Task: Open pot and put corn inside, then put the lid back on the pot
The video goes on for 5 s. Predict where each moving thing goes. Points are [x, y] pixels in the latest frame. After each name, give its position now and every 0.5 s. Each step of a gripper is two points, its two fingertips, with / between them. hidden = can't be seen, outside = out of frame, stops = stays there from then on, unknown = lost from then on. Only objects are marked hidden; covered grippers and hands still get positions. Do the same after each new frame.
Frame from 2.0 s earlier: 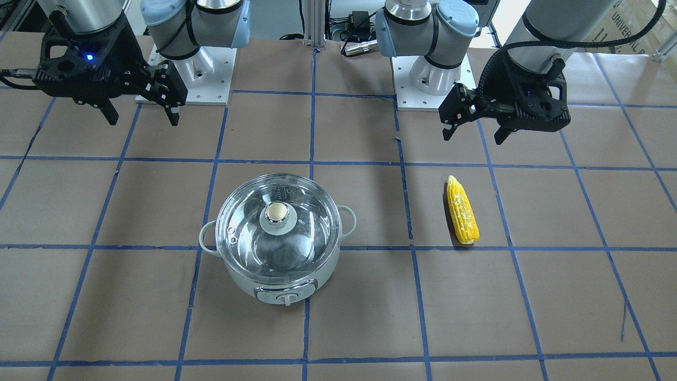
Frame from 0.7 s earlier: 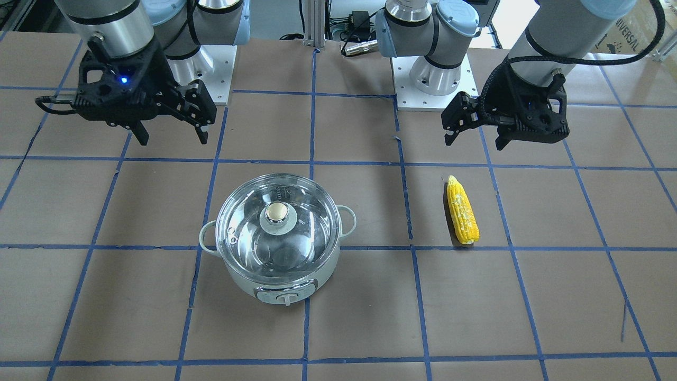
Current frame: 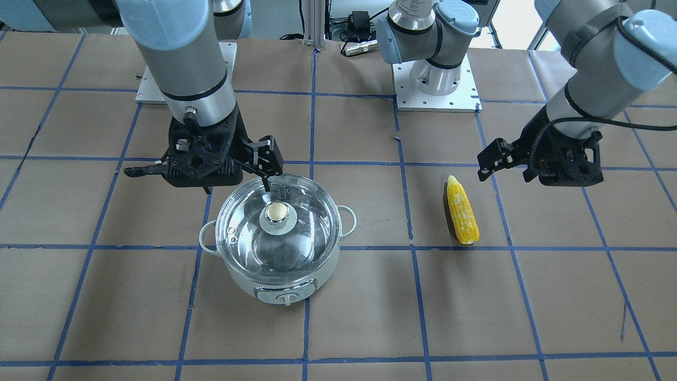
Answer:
glass pot lid with knob: [278, 224] [278, 224] [278, 224] [278, 224] [278, 224] [278, 224] [278, 224] [278, 224] [278, 224] [278, 224] [263, 217]
yellow corn cob: [461, 211] [461, 211] [461, 211] [461, 211] [461, 211] [461, 211] [461, 211] [463, 208] [469, 199] [478, 183] [480, 173]
robot's left gripper: [523, 178]/[482, 178] [519, 199]/[481, 206] [497, 198]/[462, 206] [484, 212]/[450, 216] [481, 219]/[446, 220] [481, 221]/[449, 222] [470, 224]/[457, 224] [469, 223]/[461, 223] [477, 213]/[468, 213] [488, 196]/[478, 196] [489, 186]/[478, 186]
robot's right gripper: [266, 189]/[212, 191] [289, 205]/[238, 207] [295, 208]/[247, 208] [295, 216]/[248, 215] [295, 218]/[249, 218] [292, 219]/[248, 219] [291, 219]/[249, 218] [292, 218]/[256, 218] [291, 217]/[263, 217] [289, 217]/[264, 217] [287, 211]/[261, 211]

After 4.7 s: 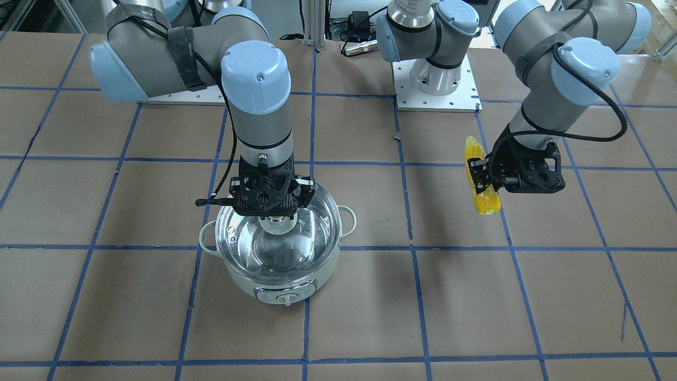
glass pot lid with knob: [278, 224] [252, 211] [226, 197] [175, 159] [153, 140] [153, 134] [152, 132] [150, 139] [149, 144] stops
yellow corn cob: [481, 177] [480, 171] [478, 165] [443, 161] [394, 175] [335, 202] [287, 224] [276, 230] [277, 229] [276, 232] [276, 237]
robot's left gripper: [488, 191]/[479, 191] [491, 183]/[480, 183] [486, 182]/[475, 182] [456, 178]/[446, 179] [404, 176]/[393, 177] [343, 207]/[331, 207] [290, 241]/[277, 242] [280, 239]/[268, 239] [283, 238]/[273, 238] [289, 240]/[268, 241] [304, 238]/[257, 240]
robot's right gripper: [289, 217]/[264, 216] [281, 201]/[255, 201] [241, 182]/[212, 183] [173, 142]/[141, 142] [159, 113]/[127, 113] [160, 113]/[128, 113] [160, 115]/[128, 115] [158, 122]/[126, 122] [157, 129]/[125, 129] stops

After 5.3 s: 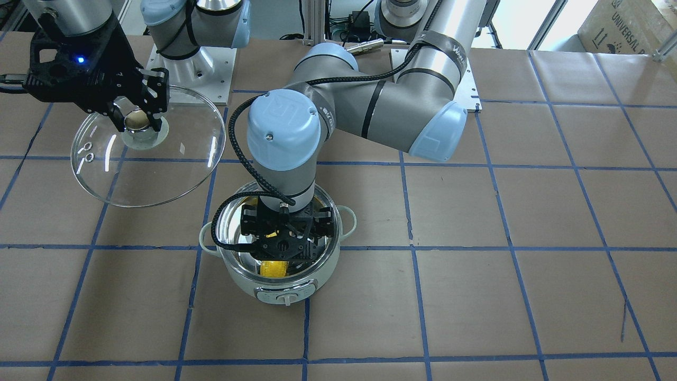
glass pot lid with knob: [148, 146] [156, 156] [188, 180] [224, 205] [245, 220] [257, 226] [268, 233] [271, 231] [275, 229] stops
robot's left gripper: [315, 242]/[266, 241] [395, 238]/[344, 233] [471, 190]/[421, 185] [502, 162]/[452, 154] [503, 145]/[452, 136] [510, 138]/[460, 129] [507, 137]/[457, 129] [503, 134]/[454, 130] stops
robot's right gripper: [156, 129]/[124, 129] [162, 137]/[130, 137] [197, 165]/[166, 164] [237, 190]/[208, 190] [261, 208]/[233, 208] [272, 220]/[246, 220] [280, 225]/[254, 225] [286, 224]/[260, 224] [287, 222]/[261, 222] [287, 219]/[261, 220] [288, 216]/[263, 217]

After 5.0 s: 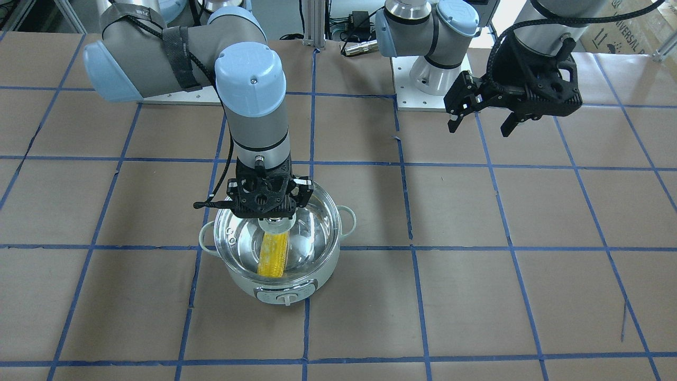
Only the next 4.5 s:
robot's right gripper: [288, 216]/[263, 217] [288, 214]/[263, 215] [289, 216]/[261, 217] [293, 217]/[251, 218] [271, 218]/[218, 218] [208, 187]/[149, 187] [176, 144]/[116, 144] [162, 135]/[104, 134] stops

